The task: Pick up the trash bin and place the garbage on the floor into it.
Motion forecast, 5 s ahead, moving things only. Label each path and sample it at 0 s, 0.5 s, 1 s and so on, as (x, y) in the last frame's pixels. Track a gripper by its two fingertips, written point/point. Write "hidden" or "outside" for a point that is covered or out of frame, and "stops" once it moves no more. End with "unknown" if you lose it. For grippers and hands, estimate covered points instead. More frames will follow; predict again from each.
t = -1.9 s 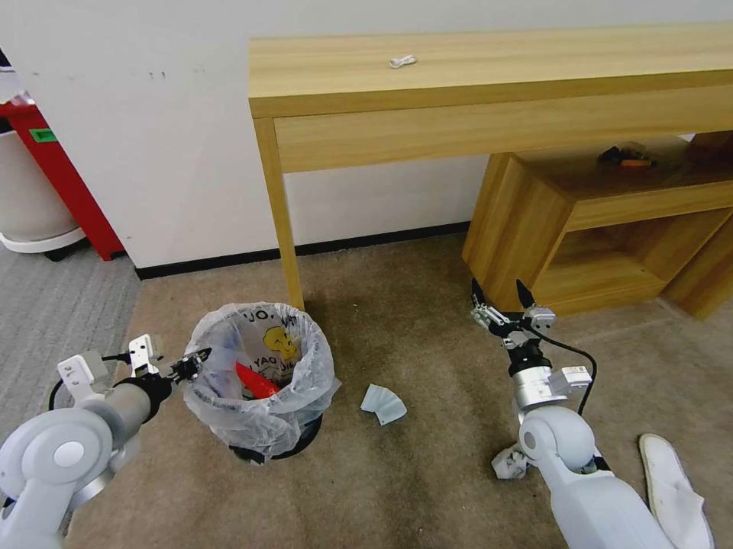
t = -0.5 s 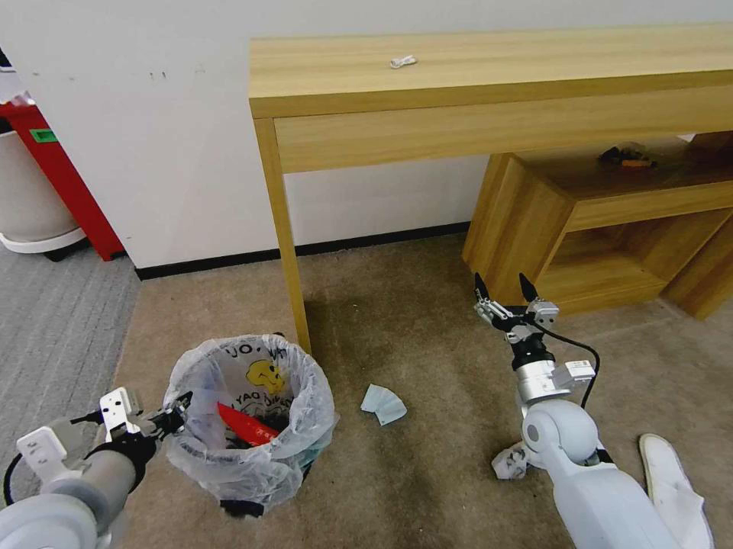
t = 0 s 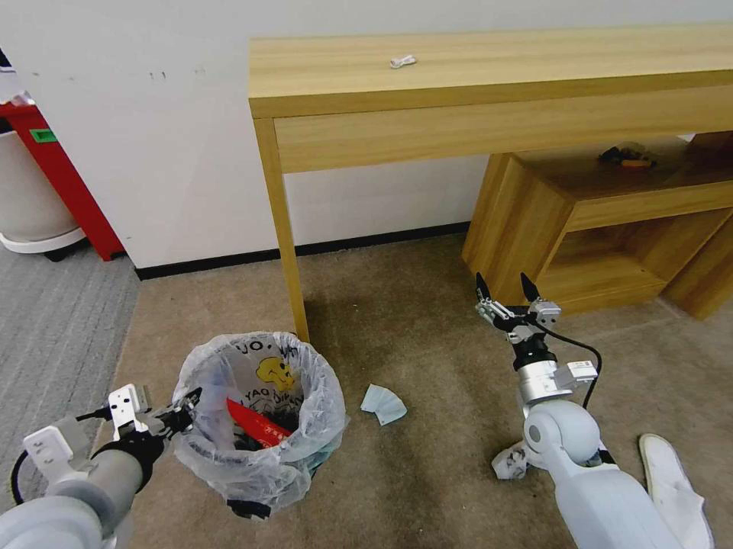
trash bin with plastic liner: (260, 420) (257, 423) (251, 422) (245, 420) (243, 418) (245, 421) (249, 423) stops
robot's left gripper: (198, 393)/(200, 392) (195, 395)/(197, 394) (189, 393)/(191, 393) (181, 399)/(183, 399) (181, 398)/(182, 397) (183, 400)/(185, 399) (188, 402)/(189, 401) stops
robot's right gripper: (523, 276)/(479, 275) (520, 276)/(476, 276) (494, 293)/(452, 296) (432, 341)/(396, 348) (406, 369)/(374, 382) (403, 375)/(373, 394) (402, 385)/(373, 404) (404, 395)/(373, 410) (399, 406)/(375, 418) (394, 409)/(384, 414) (404, 406)/(396, 409)

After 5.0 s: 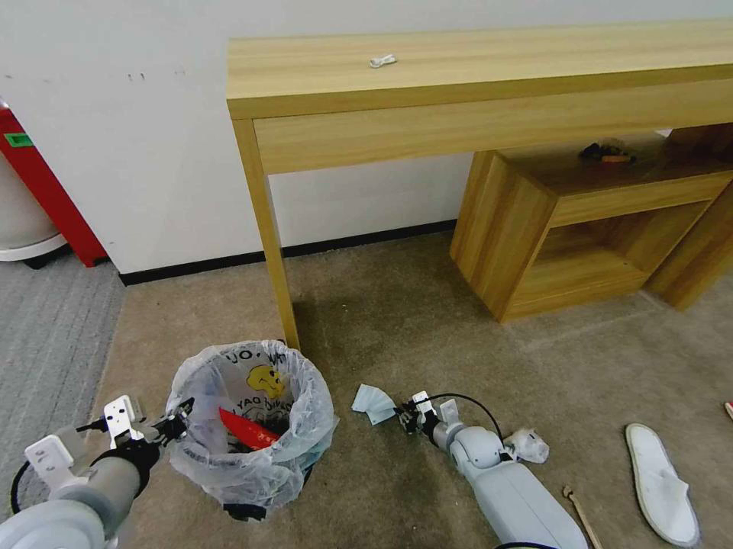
trash bin with plastic liner: (252, 425) (252, 425) (252, 425) (259, 428) (273, 436) (303, 444) (329, 442) (339, 435) (336, 437) (334, 440) (332, 441)
light blue face mask: (374, 404) (377, 403) (377, 403) (385, 363) (388, 320) (380, 292) (354, 301) (326, 325) (330, 324) (336, 320) (342, 327)
robot's left gripper: (191, 403)/(192, 403) (191, 403)/(192, 402) (192, 402)/(193, 401) (198, 400)/(199, 399) (213, 407)/(214, 406) (245, 413)/(247, 413) (281, 398)/(282, 398) (287, 386)/(289, 386) (282, 388)/(283, 387) (280, 393)/(282, 393) (277, 392)/(279, 392)
robot's right gripper: (404, 406)/(396, 409) (400, 404)/(399, 404) (399, 399)/(399, 399) (407, 359)/(407, 359) (411, 304)/(411, 304) (408, 266)/(408, 266) (366, 284)/(366, 284) (346, 318)/(345, 318) (351, 316)/(351, 317) (359, 288)/(359, 288) (360, 305)/(360, 306)

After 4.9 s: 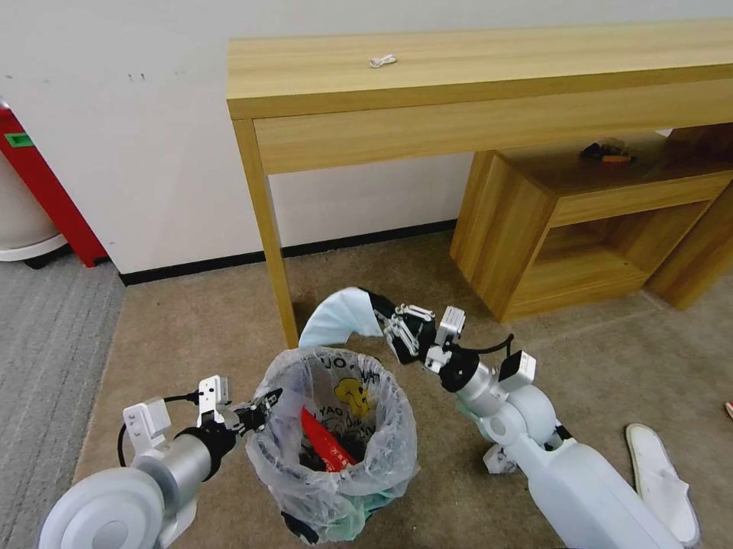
trash bin with plastic liner: (332, 443) (330, 435) (329, 432) (330, 433) (330, 433) (329, 433) (330, 433) (331, 430) (332, 423) stops
light blue face mask: (341, 317) (346, 369) (341, 400) (350, 390) (353, 401) (356, 418) (356, 425) (356, 422) (357, 415) stops
crumpled white plastic bag: (515, 452) (515, 452) (515, 452) (515, 452) (515, 452) (515, 452) (515, 452) (515, 452) (515, 452) (514, 451) (495, 441)
robot's left gripper: (279, 394)/(280, 393) (276, 388)/(277, 387) (275, 386)/(276, 386) (276, 387)/(278, 387) (276, 387)/(277, 387) (275, 387)/(277, 387) (276, 386)/(277, 386) (277, 382)/(278, 382) stops
robot's right gripper: (360, 294)/(360, 295) (359, 348)/(359, 348) (351, 378)/(351, 378) (356, 359)/(350, 381) (368, 338)/(352, 393) (382, 322)/(362, 380) (396, 308)/(375, 365) (479, 257)/(437, 284) (617, 271)/(560, 264) (642, 279)/(582, 268) (637, 276)/(577, 267)

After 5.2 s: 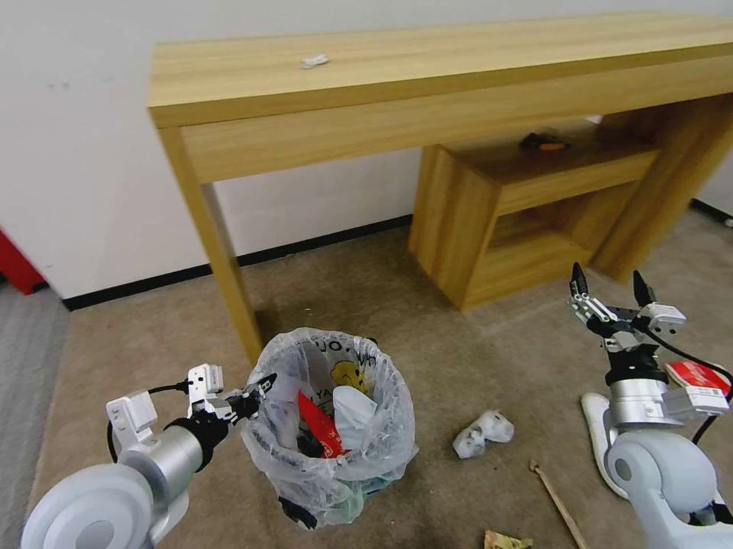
trash bin with plastic liner: (329, 424) (325, 424) (318, 421) (306, 414) (295, 409) stops
light blue face mask: (354, 416) (351, 416) (344, 412) (331, 405) (320, 400) stops
crumpled white plastic bag: (482, 435) (439, 418) (429, 415) stops
robot's left gripper: (273, 379)/(274, 378) (271, 379)/(273, 378) (263, 376)/(264, 375) (250, 373)/(252, 372) (239, 372)/(240, 371) stops
robot's right gripper: (637, 274)/(577, 266) (636, 274)/(576, 265) (614, 277)/(556, 272) (531, 319)/(484, 326) (490, 356)/(449, 368) (467, 354)/(435, 378) (456, 364)/(431, 394) (447, 376)/(428, 411) (442, 390)/(426, 424) (438, 394)/(421, 428) (438, 399)/(420, 431)

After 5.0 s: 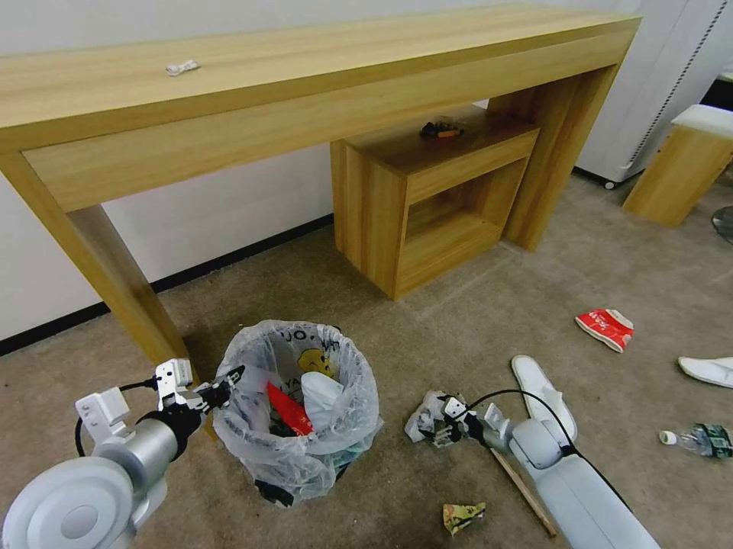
trash bin with plastic liner: (297, 408) (297, 408) (297, 408) (295, 408) (294, 409) (294, 409) (294, 408) (294, 408) (296, 409) (300, 411) (313, 417)
light blue face mask: (322, 399) (322, 399) (322, 399) (321, 399) (320, 400) (320, 400) (320, 399) (320, 399) (321, 400) (325, 402) (339, 409)
crumpled white plastic bag: (428, 416) (436, 416) (434, 405) (431, 403) (431, 403) (427, 403) (423, 404) (428, 404) (440, 391) (456, 347) (434, 305)
robot's left gripper: (242, 371)/(243, 370) (242, 371)/(243, 370) (241, 371)/(242, 371) (241, 371)/(242, 371) (240, 372)/(242, 371) (240, 371)/(241, 371) (240, 371)/(241, 370) (240, 370)/(241, 370) (241, 370)/(242, 369) (245, 371)/(246, 371) (261, 376)/(262, 375)
robot's right gripper: (438, 399)/(420, 431) (454, 402)/(437, 435) (458, 396)/(439, 427) (458, 389)/(440, 421) (457, 380)/(445, 415) (441, 376)/(430, 411) (434, 389)/(426, 412) (436, 399)/(435, 401) (448, 390)/(448, 390) (464, 340)/(464, 340) (443, 296)/(443, 297)

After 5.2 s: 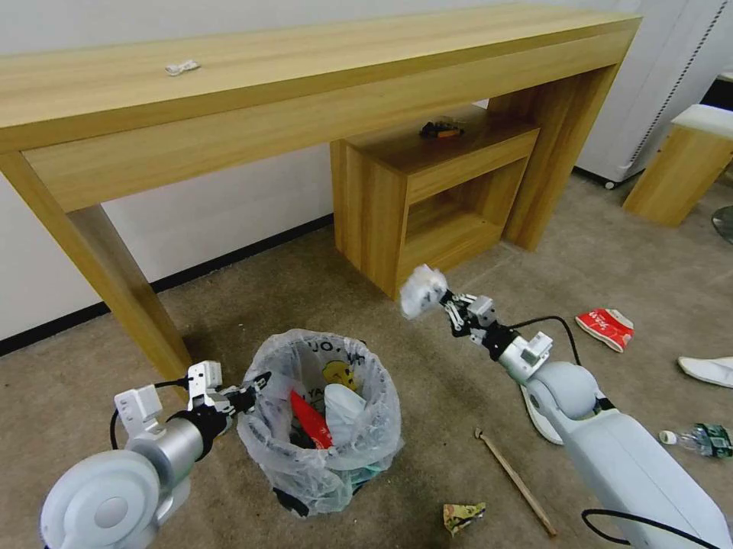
trash bin with plastic liner: (320, 420) (340, 425) (346, 420) (343, 420) (342, 420) (342, 420) (341, 421) (341, 421) (333, 418) (325, 416) (316, 413)
light blue face mask: (345, 413) (365, 420) (370, 415) (367, 415) (366, 415) (366, 415) (369, 423) (368, 427) (360, 424) (352, 421) (344, 419)
crumpled white plastic bag: (423, 291) (380, 271) (348, 302) (358, 331) (364, 349) (364, 363) (347, 419) (347, 424) (339, 421) (330, 418) (322, 415)
robot's left gripper: (270, 377)/(271, 377) (291, 379)/(292, 379) (296, 374)/(297, 374) (293, 373)/(294, 373) (294, 375)/(295, 375) (293, 375)/(294, 374) (292, 374)/(293, 374) (292, 375)/(293, 374) (286, 374)/(287, 374) (275, 370)/(276, 370) (266, 370)/(268, 370)
robot's right gripper: (426, 283)/(426, 283) (385, 265)/(385, 265) (351, 296)/(351, 296) (357, 325)/(357, 325) (369, 343)/(369, 344) (372, 332)/(367, 361) (378, 314)/(368, 373) (381, 307)/(369, 366) (454, 241)/(417, 278) (562, 245)/(511, 254) (573, 243)/(520, 252)

